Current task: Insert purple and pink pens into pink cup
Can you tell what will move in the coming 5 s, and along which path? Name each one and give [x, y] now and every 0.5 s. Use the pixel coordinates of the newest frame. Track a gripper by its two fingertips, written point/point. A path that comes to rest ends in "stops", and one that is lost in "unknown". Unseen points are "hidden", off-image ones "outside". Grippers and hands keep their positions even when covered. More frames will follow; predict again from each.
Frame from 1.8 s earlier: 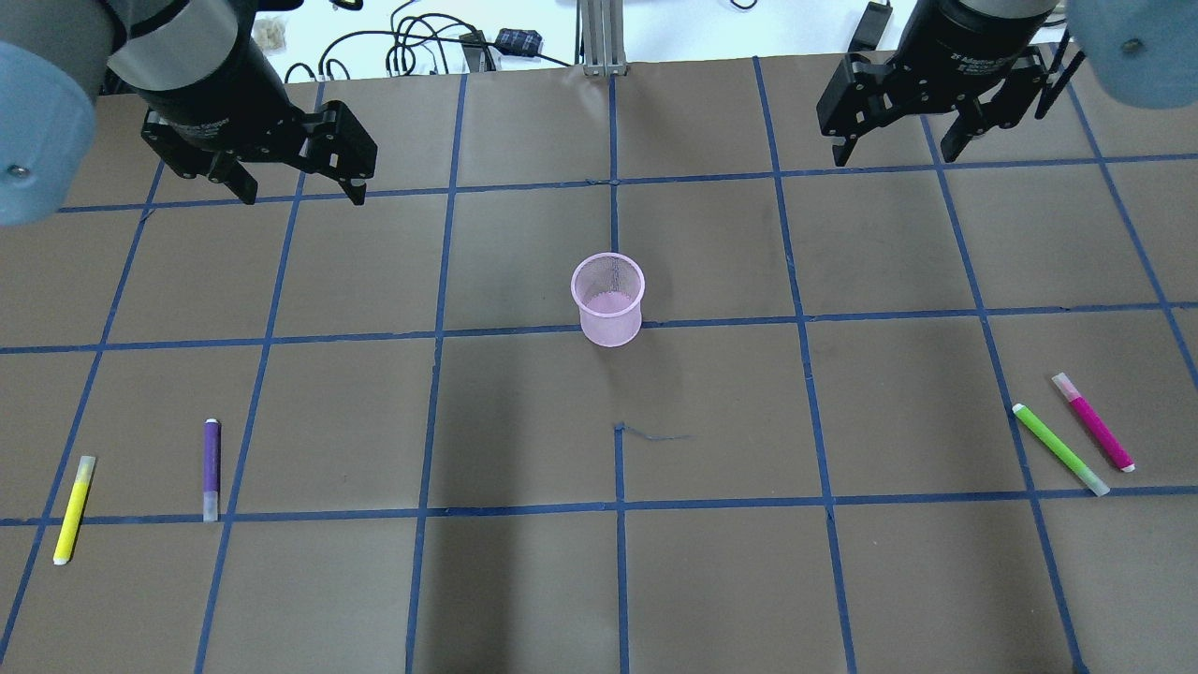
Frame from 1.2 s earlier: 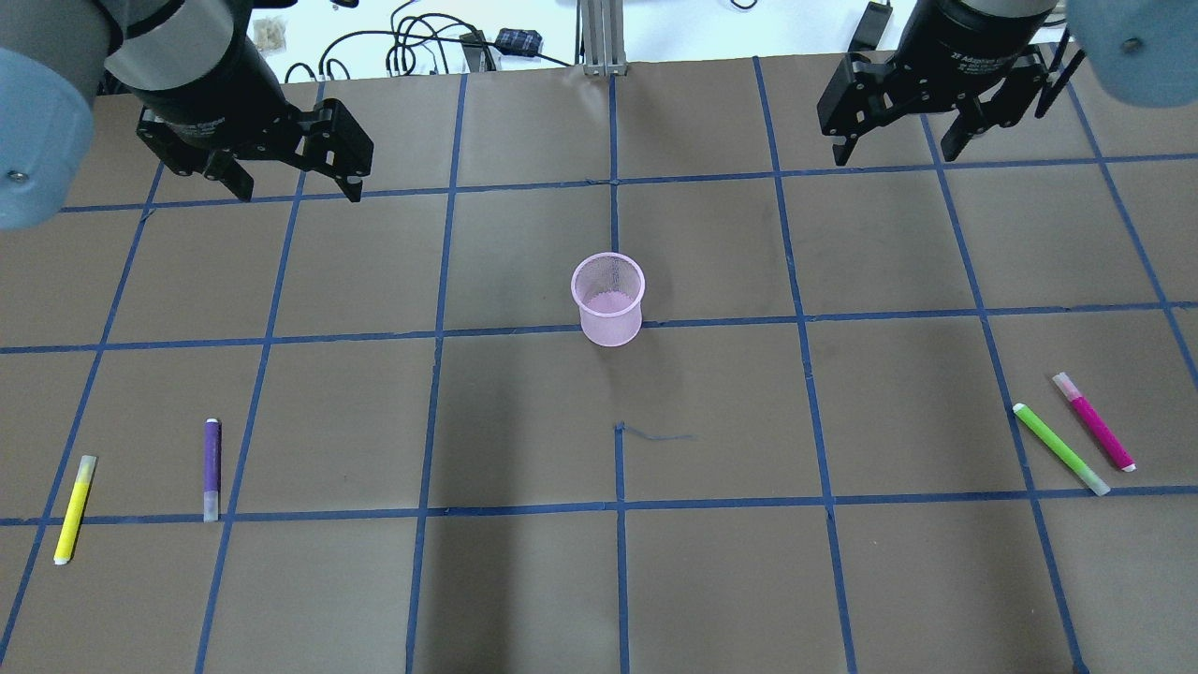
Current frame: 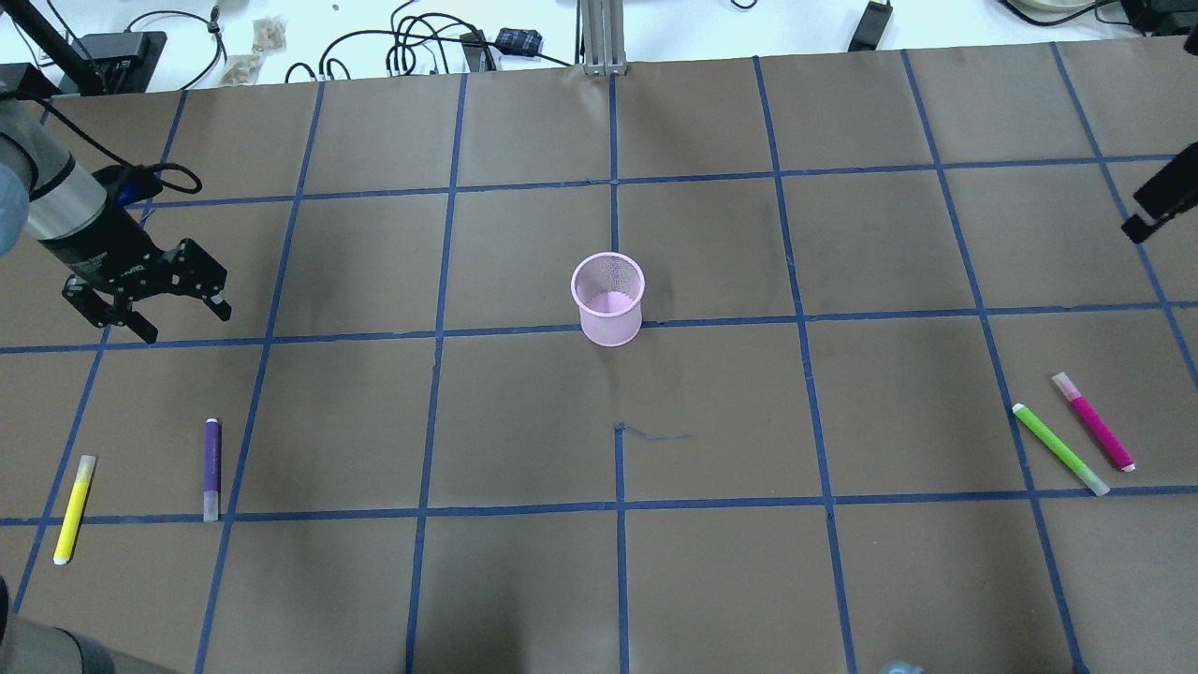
purple pen: [212, 470] [212, 470] [212, 470] [212, 470] [212, 470] [212, 470] [211, 469] [209, 466] [202, 437] [196, 409] [206, 390]
pink pen: [1093, 421] [1093, 421] [1093, 421] [1093, 421] [1093, 421] [1093, 421] [1092, 420] [1092, 413] [1109, 321] [1126, 229] [965, 206]
robot's left gripper: [159, 341]/[227, 320] [157, 393]/[221, 379] [171, 424]/[235, 409] [184, 428]/[230, 419] [191, 431]/[233, 424] [195, 435]/[230, 429] [209, 439]/[230, 435] [212, 435]/[224, 433] [199, 398]/[211, 395] [189, 374]/[202, 371] [200, 354]/[212, 351]
robot's right gripper: [1151, 237]/outside [1196, 340]/outside [1166, 403]/outside [1144, 433]/[1187, 395] [1127, 450]/[1170, 416] [1130, 455]/[1163, 429] [1124, 456]/[1148, 436] [1136, 447]/[1146, 439] outside [1196, 259]/outside [1013, 198]/[1023, 184]

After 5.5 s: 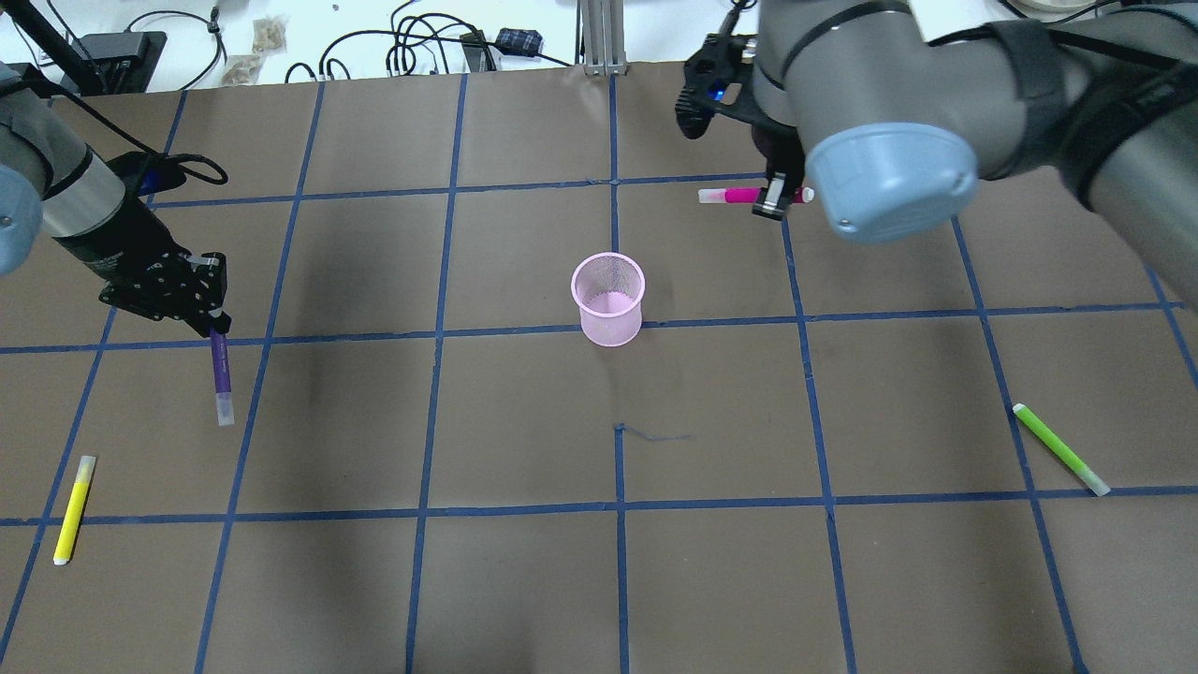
purple pen: [221, 371] [220, 357] [231, 344] [245, 334] [276, 290] [379, 227] [469, 233] [558, 238] [582, 247] [587, 258] [596, 279]
pink pen: [756, 195] [679, 241] [631, 280] [614, 299] stops
robot's left gripper: [214, 333]/[227, 330] [211, 314]/[225, 311] [225, 304]/[238, 300] [237, 288]/[249, 284] [268, 243]/[280, 239] [383, 174]/[397, 170] [485, 157]/[499, 152] [543, 202]/[555, 196] [558, 214]/[570, 208] [562, 226]/[574, 220] [566, 230]/[580, 223]
robot's right gripper: [791, 203]/[797, 188] [687, 235]/[692, 221] [674, 268]/[679, 255] [665, 266]/[685, 217] [730, 179]/[779, 115] [867, 150]/[959, 119] [870, 195]/[973, 185] [848, 184]/[950, 179] [861, 178]/[966, 171] stops

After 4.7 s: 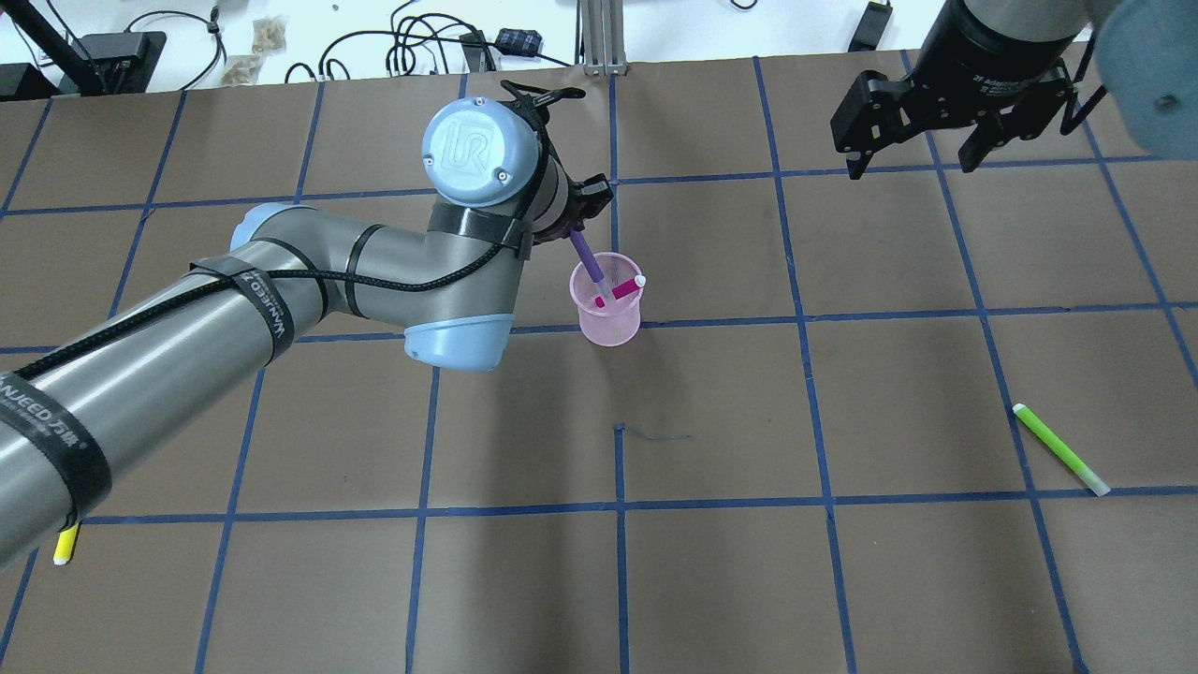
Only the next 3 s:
purple pen: [590, 262] [599, 286] stops
robot's left gripper: [565, 229]/[577, 223] [558, 230]/[585, 216] [505, 200]/[566, 167] [369, 168]/[447, 142] [231, 202]/[327, 192] [258, 217]/[355, 214] [252, 203]/[349, 197]

